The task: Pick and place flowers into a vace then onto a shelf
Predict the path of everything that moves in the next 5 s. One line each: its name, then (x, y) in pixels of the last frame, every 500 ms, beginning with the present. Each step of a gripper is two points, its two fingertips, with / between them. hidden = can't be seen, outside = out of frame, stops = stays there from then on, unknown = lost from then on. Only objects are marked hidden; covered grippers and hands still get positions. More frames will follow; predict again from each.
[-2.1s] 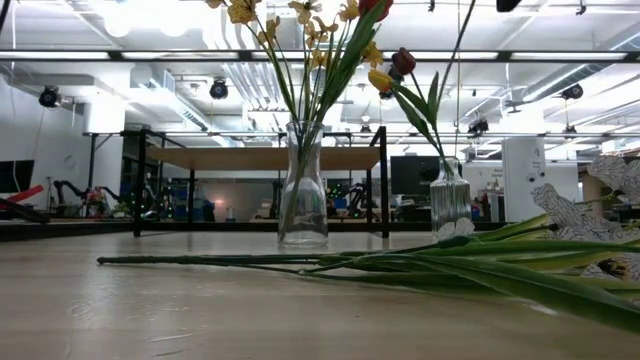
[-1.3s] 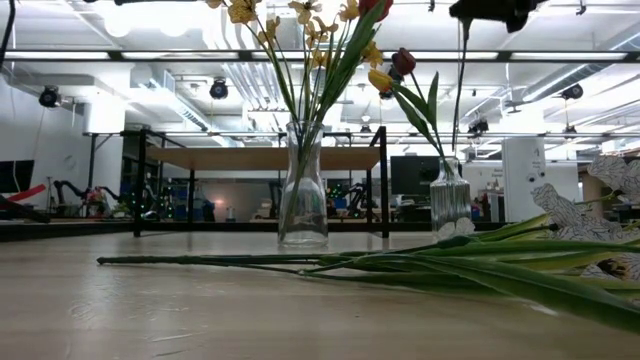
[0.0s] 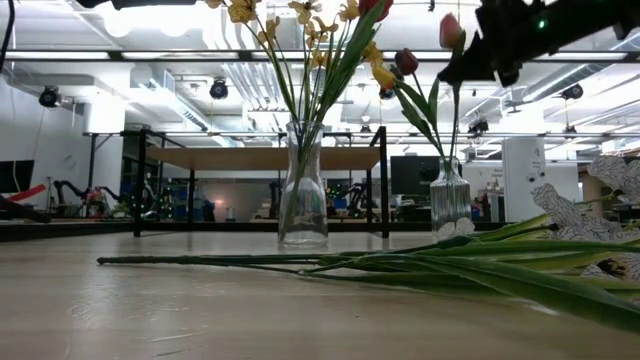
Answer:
pink tulip: (455, 96) (453, 111) (452, 120) stops
robot's left gripper: outside outside outside outside outside (199, 6)/outside (198, 14)/outside (201, 42)/(202, 26) outside outside (307, 36)/(307, 12)
robot's right gripper: (440, 78)/(440, 78) (439, 87)/(441, 89) (460, 74)/(467, 80) (515, 15)/(491, 36) outside/(501, 16) outside/(504, 12) (522, 2)/(517, 5) (523, 2)/(513, 7) (524, 7)/(512, 13) stops

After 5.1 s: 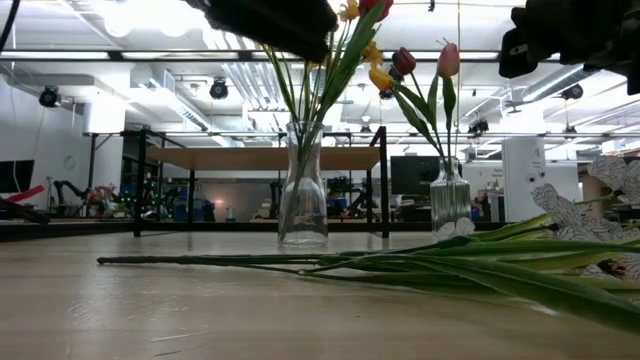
white flower bunch with long leaves: (460, 254) (460, 254) (450, 253) (422, 235) (370, 5) hidden hidden hidden hidden hidden hidden
robot's left gripper: (317, 55)/(321, 38) (284, 194)/(282, 206) (279, 241)/(276, 257) (265, 225)/(264, 225) (330, 13)/(330, 13) outside outside outside outside outside outside
robot's right gripper: (522, 8)/(513, 14) (523, 9)/(512, 15) (522, 9)/(513, 15) (523, 9)/(512, 15) (524, 5)/(512, 11) outside outside outside outside outside outside

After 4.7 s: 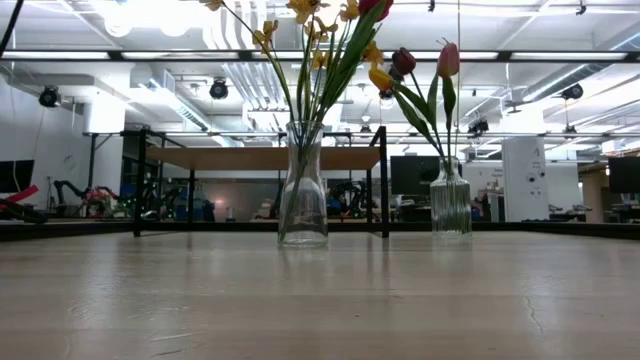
white flower bunch with long leaves: hidden hidden (476, 0) (489, 0) (488, 5) (480, 20) (468, 44) (459, 70) (454, 92) (458, 100) (472, 100)
robot's left gripper: outside outside outside (168, 14)/(158, 1) (144, 44)/(132, 33) (149, 52)/(139, 43) stops
robot's right gripper: outside outside outside outside (476, 2)/(476, 2) (468, 28)/(469, 28) (451, 54)/(451, 54) (445, 69)/(445, 70) (443, 107)/(443, 107) (442, 107)/(446, 111) (458, 84)/(467, 95)

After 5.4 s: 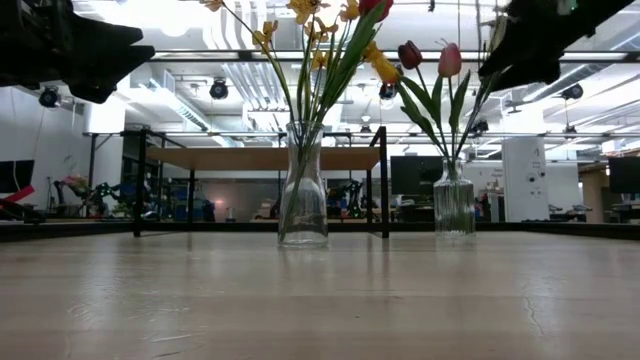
robot's left gripper: (150, 55)/(140, 45) (150, 55)/(140, 45) (150, 55)/(140, 45) (150, 55)/(141, 45) (150, 57)/(141, 47) (150, 56)/(142, 46) (151, 57)/(142, 47) (151, 50)/(144, 39) (150, 54)/(137, 43) (174, 58)/(164, 49) (238, 77)/(236, 75)
robot's right gripper: (480, 76)/(488, 90) (492, 68)/(499, 84) (531, 69)/(537, 87) (555, 79)/(562, 99) (523, 103)/(528, 124) (503, 93)/(510, 117) (485, 114)/(497, 130) (465, 142)/(482, 150) (462, 157)/(482, 161) (462, 146)/(481, 150) (467, 153)/(485, 156)

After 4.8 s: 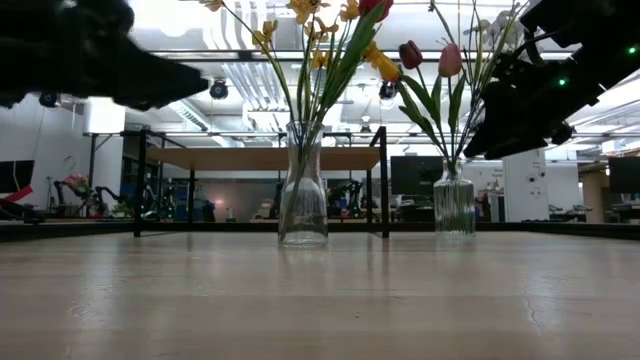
smooth clear glass vase: (303, 185) (303, 185) (303, 185) (303, 185) (304, 185) (316, 131) (268, 83) (230, 84) (219, 101) (216, 109) (213, 116)
yellow flower bunch: (305, 92) (305, 92) (305, 92) (310, 92) (311, 92) (311, 46) (263, 22) (229, 35) (222, 52) (221, 59) (221, 65)
bright red tulip: (330, 100) (330, 100) (330, 100) (330, 100) (330, 100) (322, 54) (270, 27) (235, 39) (229, 57) (229, 65) (230, 72)
robot's left gripper: (208, 78)/(202, 72) (249, 119)/(254, 123) (278, 142)/(284, 144) (320, 154)/(324, 161) (319, 150)/(322, 155) (324, 115)/(329, 113) (260, 40)/(271, 37) (215, 74)/(229, 73) (203, 91)/(217, 90) (200, 93)/(217, 92) (195, 83)/(221, 84)

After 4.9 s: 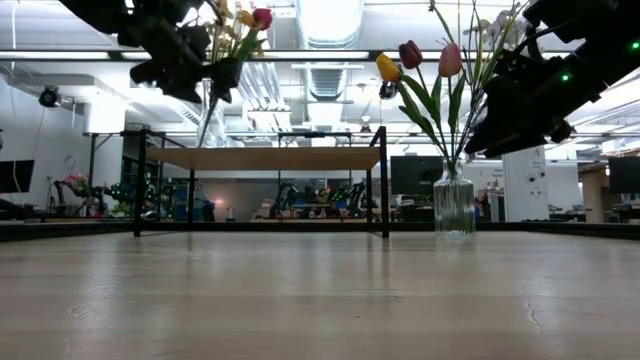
robot's left gripper: (195, 89)/(221, 89) (183, 69)/(207, 68) (211, 65)/(198, 44) (180, 79)/(162, 65) (168, 68)/(151, 61) (158, 69)/(139, 61) (145, 70)/(125, 60) (147, 75)/(127, 65) stops
robot's right gripper: (467, 150)/(485, 154) (468, 151)/(485, 154) (468, 151)/(484, 154) (469, 153)/(483, 155) (457, 143)/(471, 146) (461, 141)/(470, 146) (459, 144)/(468, 149) (454, 169)/(462, 169) (448, 161)/(469, 159) (439, 170)/(461, 170) (437, 176)/(453, 176)

